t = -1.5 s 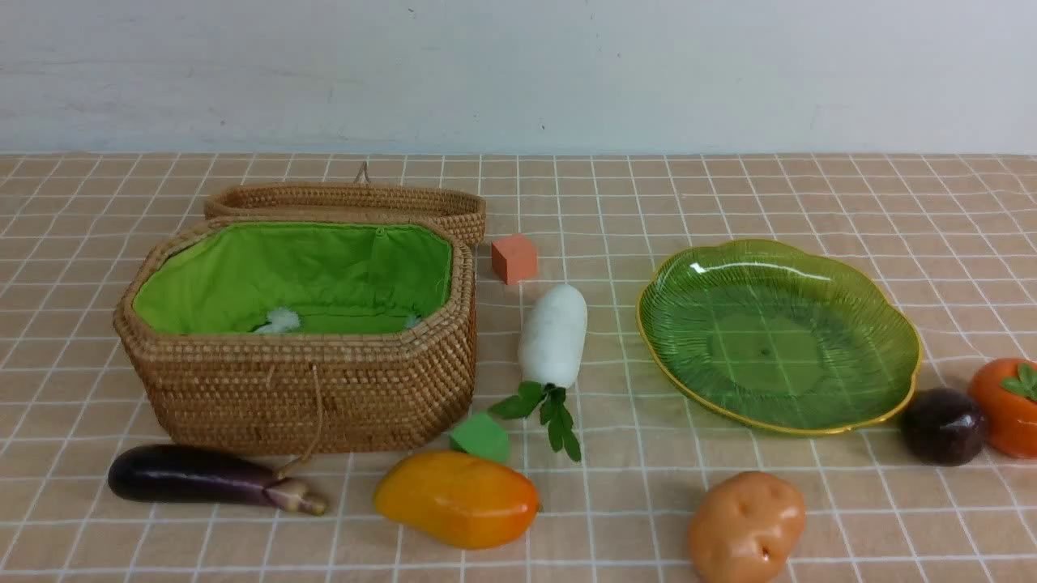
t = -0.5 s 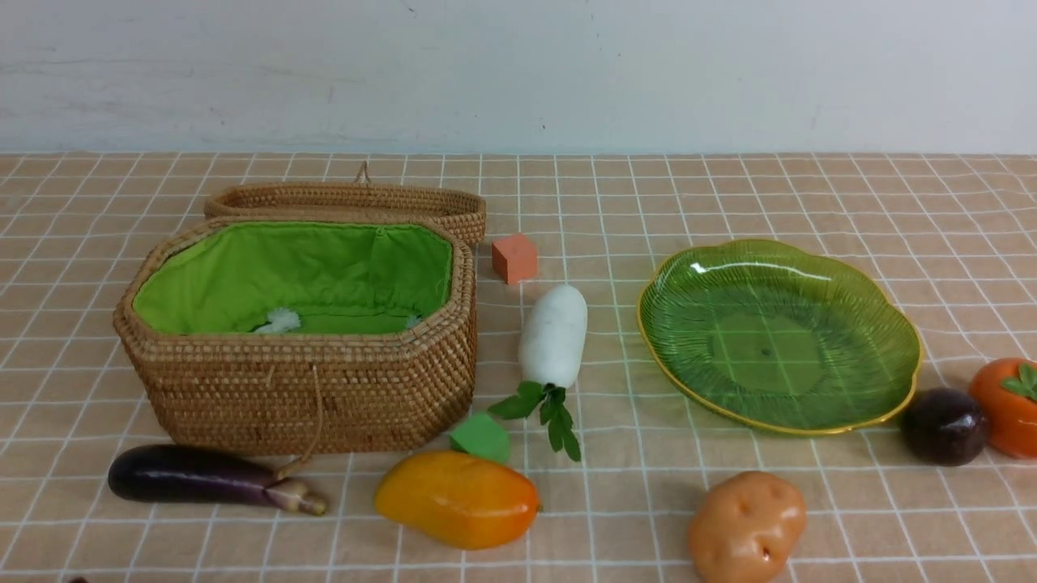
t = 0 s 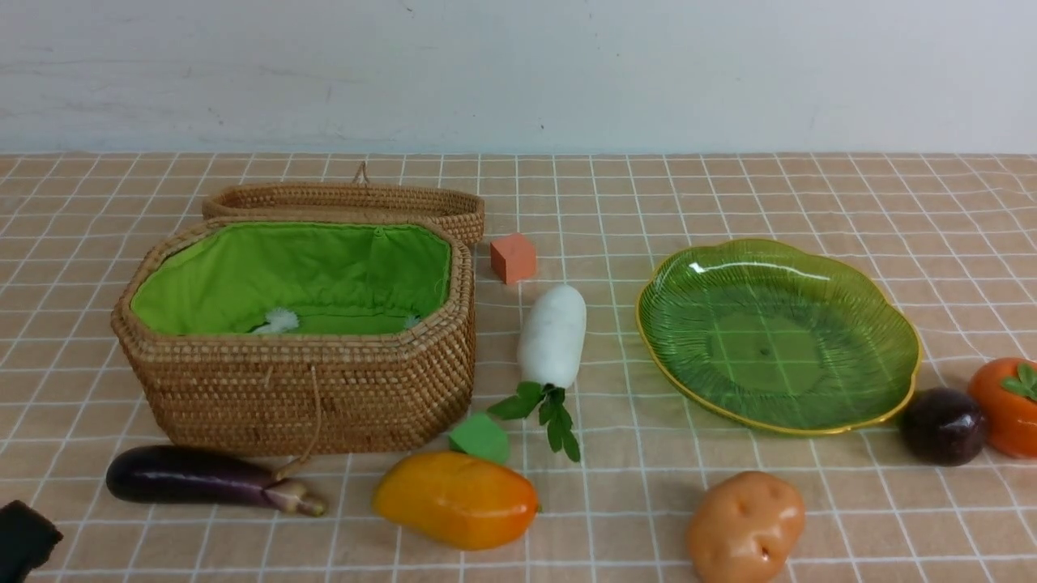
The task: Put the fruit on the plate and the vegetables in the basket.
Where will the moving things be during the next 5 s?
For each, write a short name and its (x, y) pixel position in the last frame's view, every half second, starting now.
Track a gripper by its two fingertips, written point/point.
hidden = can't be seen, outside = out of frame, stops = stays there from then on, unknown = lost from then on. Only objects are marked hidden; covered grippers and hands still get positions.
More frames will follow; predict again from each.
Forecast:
purple eggplant: (212, 479) (212, 479) (212, 479) (212, 479) (212, 479) hidden hidden (181, 510) hidden hidden hidden
robot's left gripper: (27, 528)/(31, 523) outside (171, 552)/(171, 552) (241, 528)/(241, 528) (273, 482)/(263, 544) (291, 468)/(276, 523) (297, 464)/(286, 510) (270, 487)/(253, 533) (256, 506)/(236, 561) (198, 532)/(190, 575) (283, 165)/(293, 211)

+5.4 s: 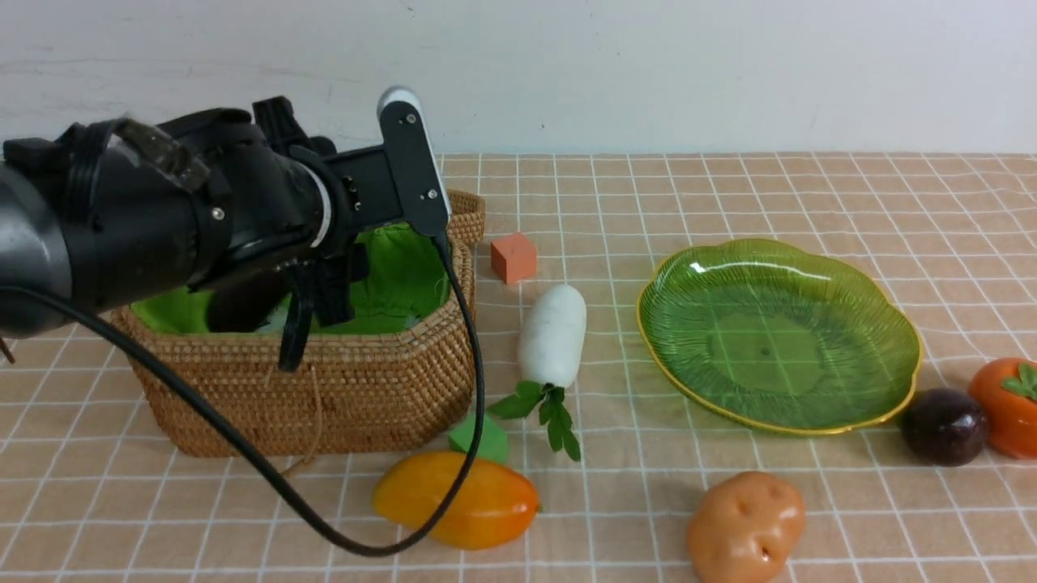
purple eggplant: (275, 285) hidden hidden (330, 325) hidden hidden (330, 325) (330, 325) (330, 325) (330, 325) hidden
yellow-orange mango: (457, 499) (457, 499) (457, 499) (457, 494) hidden (476, 329) (324, 227) (470, 252) (691, 300) (774, 325) (804, 340)
robot's left gripper: (325, 184)/(343, 248) (370, 294)/(415, 340) (524, 478)/(526, 552) (505, 463)/(487, 536) (526, 455)/(511, 531) (510, 227)/(525, 316) (328, 174)/(350, 247) (333, 176)/(354, 249) (753, 247)/(787, 311) (797, 280)/(832, 335) (789, 244)/(849, 297)

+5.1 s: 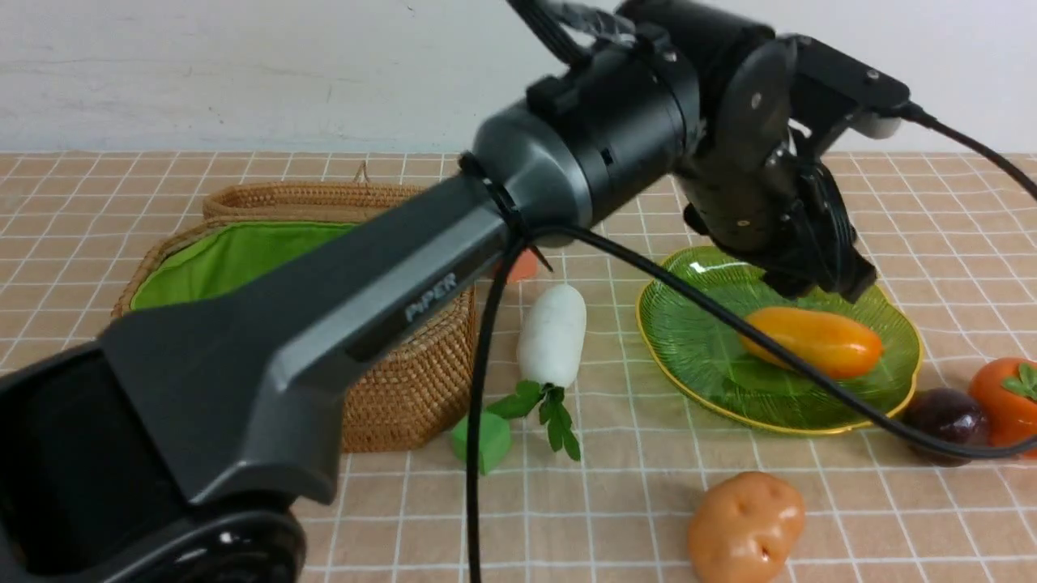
white radish with leaves: (551, 356) (551, 356) (546, 355) (547, 301) (334, 226) (301, 303) hidden hidden hidden hidden hidden
brown potato: (745, 528) (745, 528) (745, 528) (745, 528) (745, 528) (745, 528) (745, 528) (745, 528) (749, 528) (735, 522) (646, 448)
green cube: (480, 441) (480, 441) (476, 441) (463, 456) (458, 469) stops
robot's left gripper: (750, 247)/(799, 282) (552, 308)/(608, 341) (527, 343)/(580, 375) (558, 276)/(616, 312) (334, 162)/(362, 232) (280, 233)/(320, 301) (323, 169)/(329, 172) (298, 496)/(298, 496) outside outside outside
robot's right gripper: outside outside outside outside outside outside outside (809, 493)/(864, 489) (704, 498)/(790, 521) (680, 510)/(764, 532) (681, 546)/(755, 545)

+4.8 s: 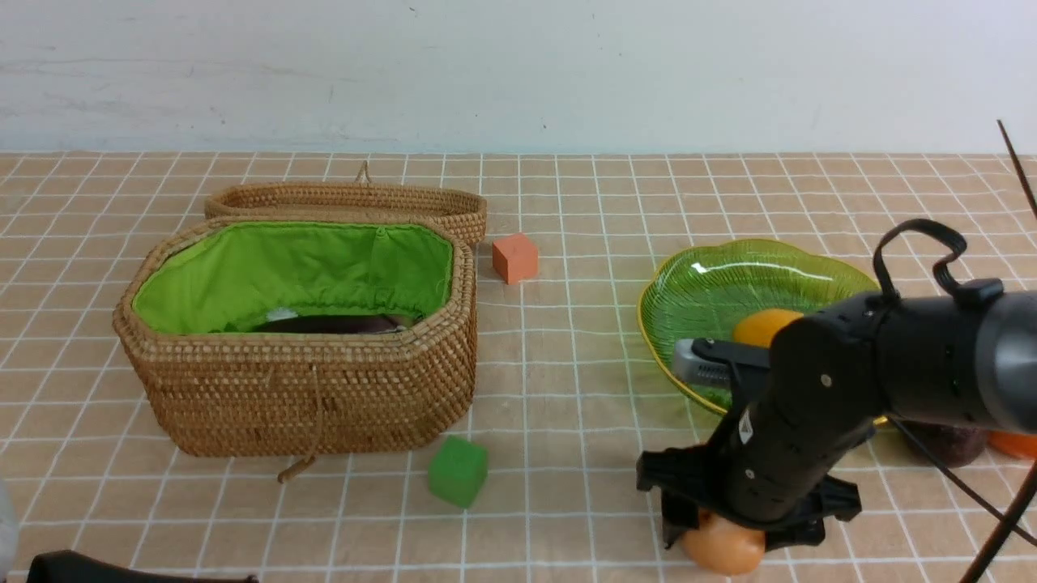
brown potato: (732, 520) (515, 341) (298, 162) (358, 285) stops
orange persimmon: (1014, 406) (1014, 406) (1014, 406) (1014, 406) (1014, 406) (1014, 406) (1009, 402) (1003, 397) (997, 391) (994, 388) (1019, 383)
robot's left gripper: outside (244, 544)/(244, 544) (96, 366)/(96, 366) (99, 361)/(99, 361) (219, 367)/(219, 367) (285, 463)/(285, 463) (285, 470)/(285, 470) (281, 491)/(281, 492) stops
robot's right gripper: (672, 534)/(747, 543) (648, 395)/(725, 389) (254, 215)/(319, 175) (298, 239)/(367, 183) outside outside outside (1006, 365)/outside (996, 372)/outside (995, 371)/outside (1012, 365)/outside

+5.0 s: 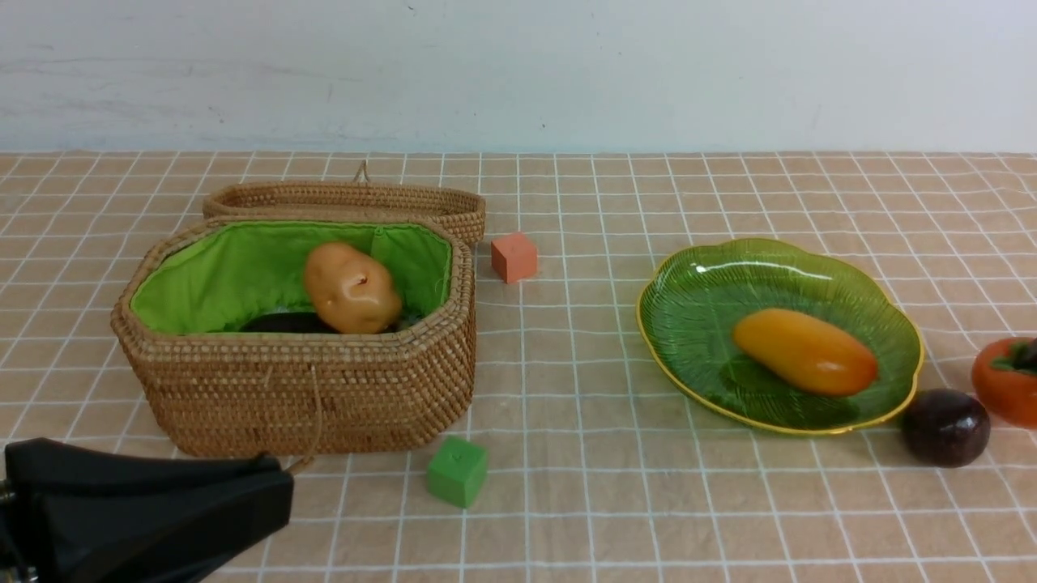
yellow-orange mango: (805, 351) (806, 352) (808, 355) (803, 362) (796, 371) stops
orange persimmon: (1021, 382) (936, 272) (820, 279) (829, 305) (825, 313) stops
dark purple mangosteen: (945, 428) (945, 428) (945, 428) (945, 428) (945, 428) (943, 428) (920, 414) (840, 365) (759, 316) (706, 275) (721, 270)
robot's left gripper: (280, 490)/(281, 492) (283, 484)/(283, 485) (282, 487)/(283, 488) (279, 483)/(280, 484) (278, 485)/(279, 486) (277, 484)/(278, 485) (277, 484)/(279, 486) (275, 491)/(277, 494) (277, 482)/(279, 485) (277, 490)/(280, 496) (172, 577)/(172, 577)
robot's right gripper: (1022, 358)/outside (915, 249)/(967, 282) (808, 251)/(868, 283) (934, 317)/(991, 298) (971, 435)/(1021, 385) (923, 460)/(968, 416) (916, 460)/(960, 423) (969, 442)/outside (723, 260)/(786, 258) (711, 281)/(778, 274) (970, 350)/(982, 348)

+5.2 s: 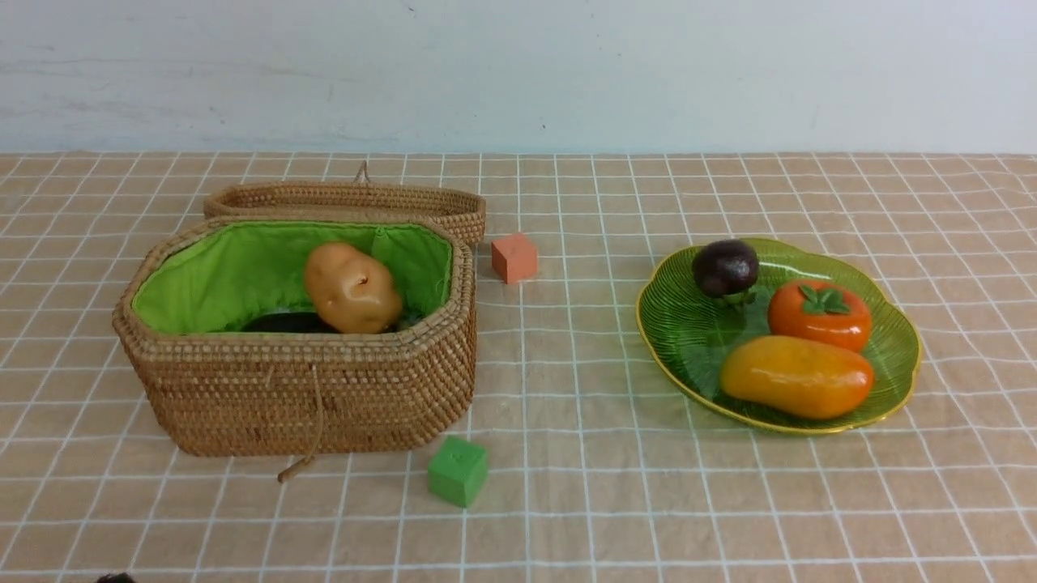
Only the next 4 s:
robot's left gripper: outside outside outside outside outside (98, 568)/(99, 568) outside stops

